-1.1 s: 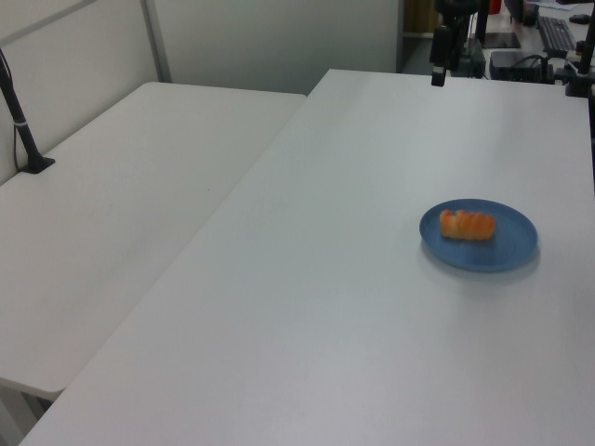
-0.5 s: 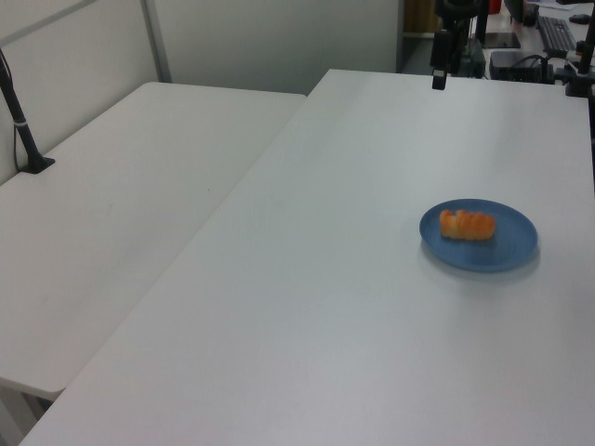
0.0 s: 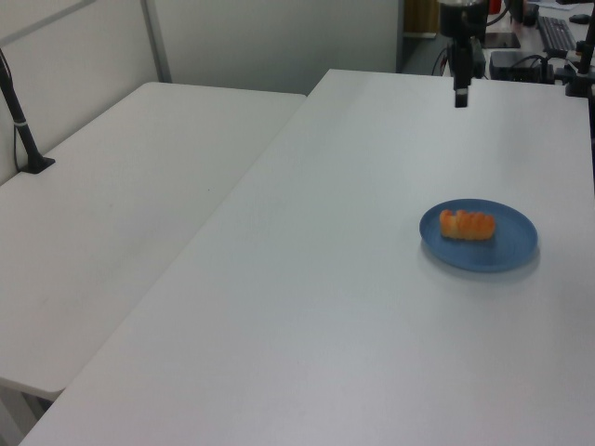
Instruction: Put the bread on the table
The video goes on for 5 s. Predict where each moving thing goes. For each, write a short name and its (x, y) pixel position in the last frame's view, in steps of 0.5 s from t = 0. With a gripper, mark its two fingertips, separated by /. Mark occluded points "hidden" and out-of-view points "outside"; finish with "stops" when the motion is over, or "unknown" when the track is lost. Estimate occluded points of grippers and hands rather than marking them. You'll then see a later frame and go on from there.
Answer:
orange bread: (468, 225) (468, 225) (468, 225) (468, 225) (468, 226) (469, 218) (473, 179) (488, 112) (504, 81) (511, 93) (510, 114)
gripper: (457, 89)/(458, 106) (481, 112)/(490, 127) (483, 166)/(491, 183) (473, 203)/(477, 223) (463, 214)/(465, 234) (468, 223)/(468, 232) (471, 177)/(470, 185) (484, 103)/(483, 109) (501, 78)/(501, 83) (510, 89)/(511, 95) (508, 113)/(509, 121)

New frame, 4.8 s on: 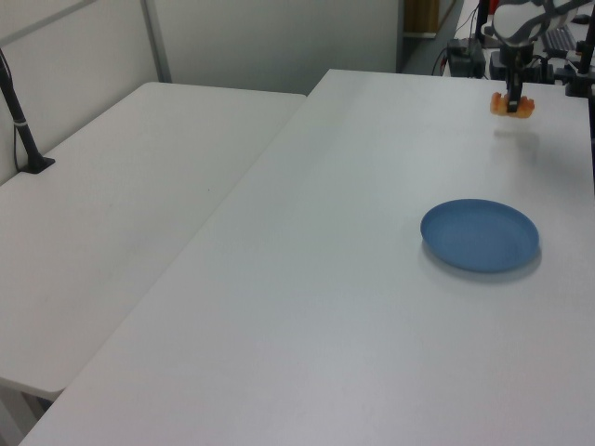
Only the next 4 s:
orange bread: (512, 105) (508, 122) stops
gripper: (510, 102)/(511, 110) (505, 118)/(506, 126) (498, 104)/(498, 122) (478, 63)/(467, 77) (474, 26)/(454, 32) (465, 33)/(445, 40) (459, 60)/(446, 70) (439, 59)/(434, 71) (441, 55)/(435, 68)

